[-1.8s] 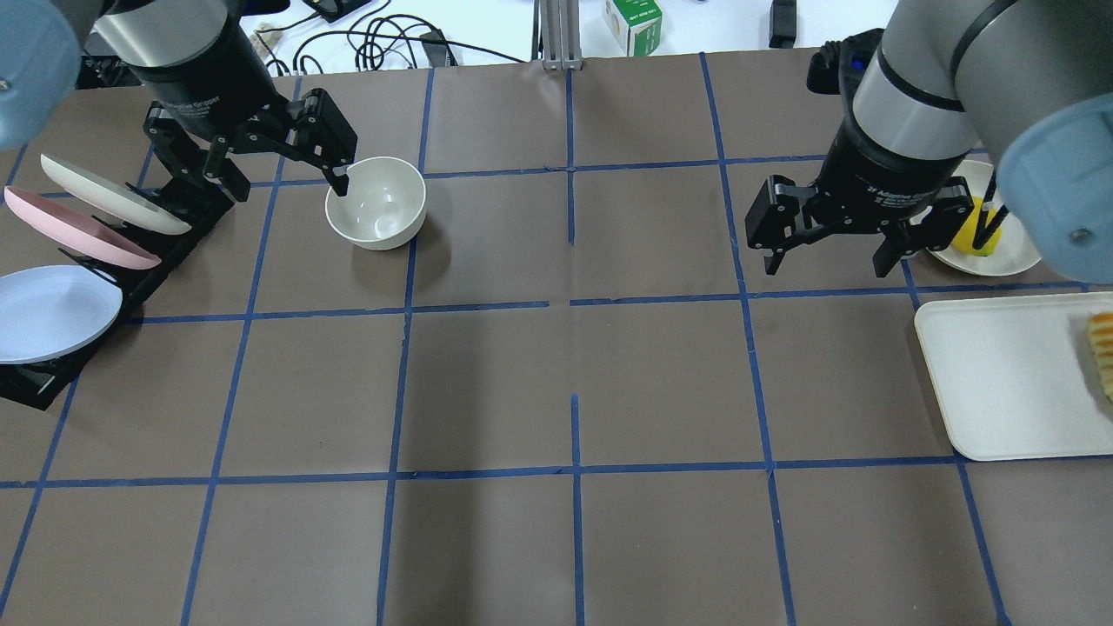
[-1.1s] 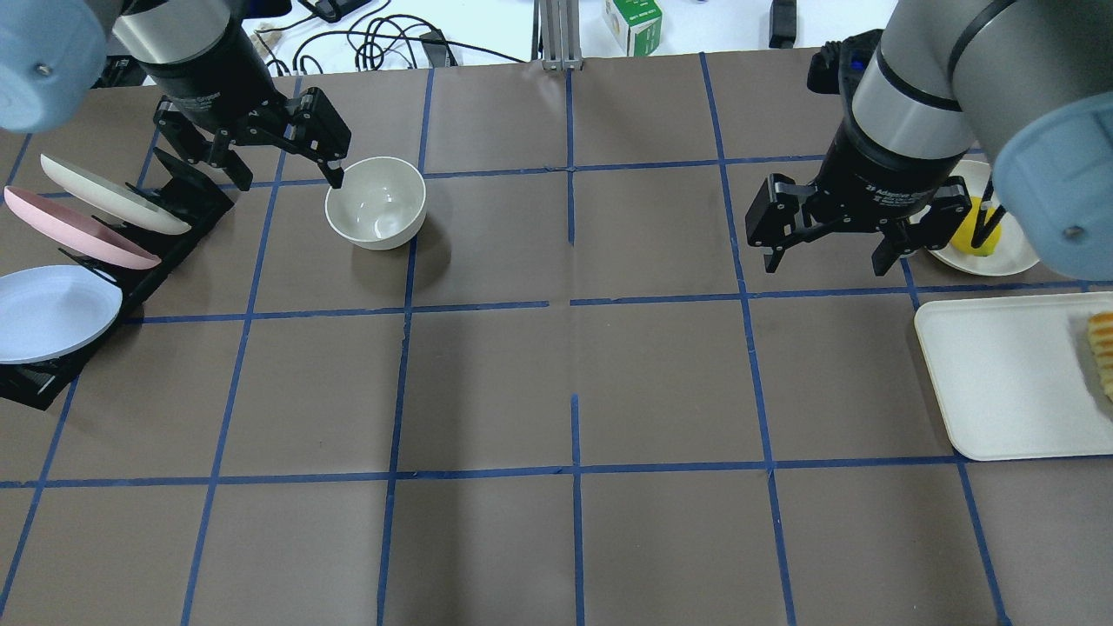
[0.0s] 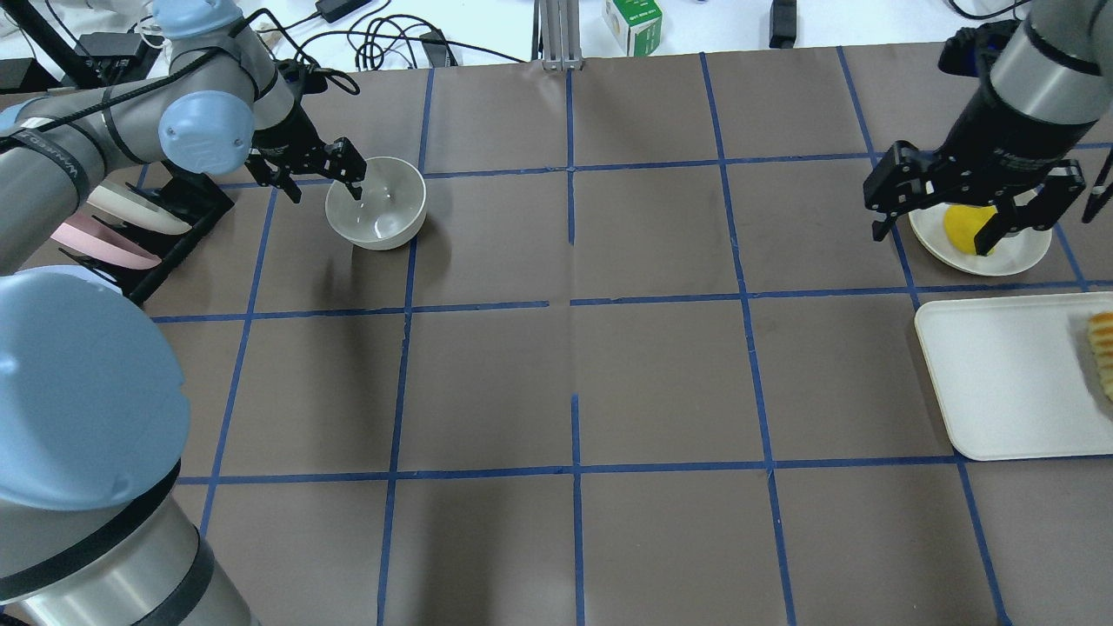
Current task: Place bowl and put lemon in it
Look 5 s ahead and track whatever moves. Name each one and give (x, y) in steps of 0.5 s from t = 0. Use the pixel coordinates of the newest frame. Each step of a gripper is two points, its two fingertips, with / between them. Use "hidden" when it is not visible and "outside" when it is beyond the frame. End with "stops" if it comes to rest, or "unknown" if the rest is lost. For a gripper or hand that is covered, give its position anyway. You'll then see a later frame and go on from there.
white bowl: (376, 203) (376, 203) (379, 203) (384, 200) (394, 193) (512, 206) (567, 250) (569, 261) (566, 269) stops
yellow lemon: (972, 228) (972, 228) (972, 228) (972, 228) (972, 228) (972, 228) (972, 228) (978, 224) (986, 220) (988, 219) (994, 216)
robot's left gripper: (302, 200)/(357, 196) (315, 212)/(364, 208) (342, 215)/(354, 213) (345, 212)/(345, 212) (353, 205)/(353, 205) (466, 221)/(466, 221) (526, 264)/(526, 264) (520, 280)/(520, 280) (508, 276)/(526, 273) (433, 222)/(502, 217) (288, 216)/(373, 217)
robot's right gripper: (892, 232)/(985, 244) (980, 218)/(1061, 224) (972, 217)/(1043, 218) (959, 218)/(1024, 213) (940, 218)/(1001, 213) (934, 214)/(993, 209) (932, 220)/(989, 214) (934, 234)/(987, 230) (955, 226)/(998, 222) (961, 220)/(1005, 215) (962, 221)/(1006, 216)

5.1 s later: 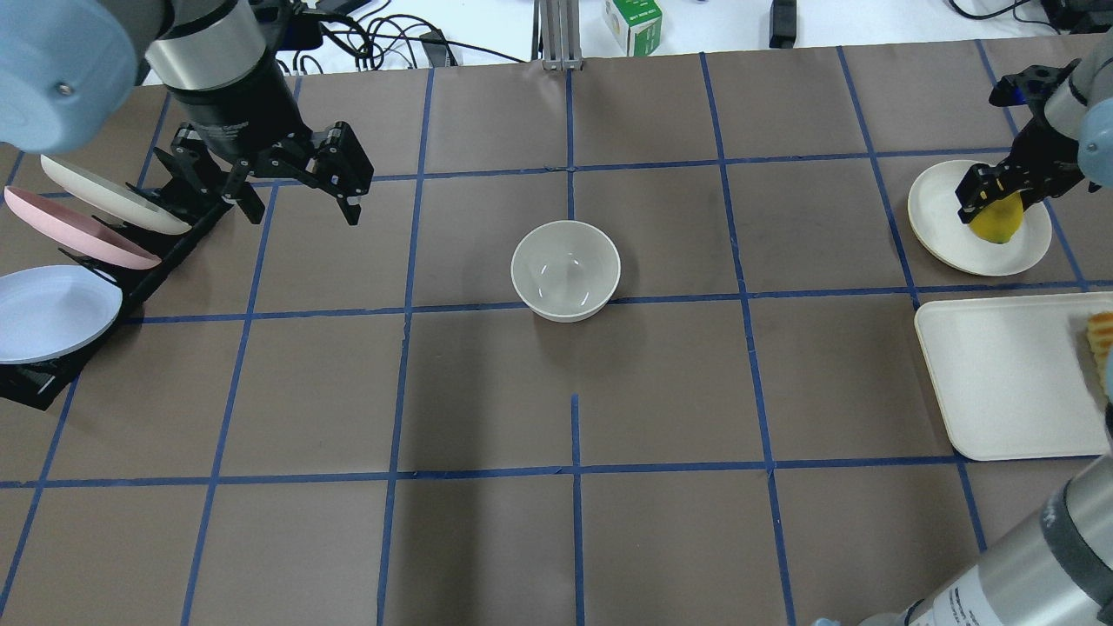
yellow lemon: (996, 214) (964, 194) (837, 194) (699, 198) (644, 216) (594, 235) (570, 257) (569, 268) (565, 277) stops
robot's left gripper: (266, 217)/(354, 218) (256, 207)/(345, 203) (260, 196)/(348, 194) stops
robot's right gripper: (965, 218)/(1010, 213) (941, 199)/(989, 194) (788, 189)/(838, 190) (669, 198)/(718, 205) (596, 221)/(643, 228) (549, 244)/(595, 249) (547, 257)/(591, 261) (547, 267)/(590, 272) (547, 274)/(592, 278) (537, 265)/(598, 271) (584, 224)/(653, 230)

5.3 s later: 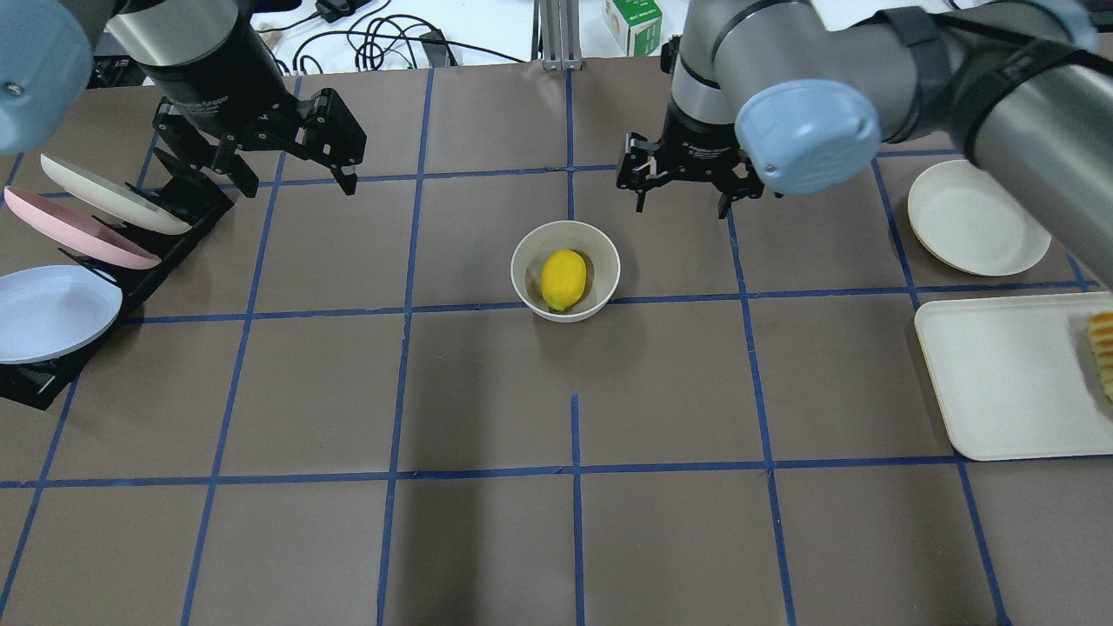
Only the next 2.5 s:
robot's right gripper: (643, 208)/(718, 215) (739, 205)/(825, 215) (793, 196)/(891, 207) (799, 202)/(899, 212) stops

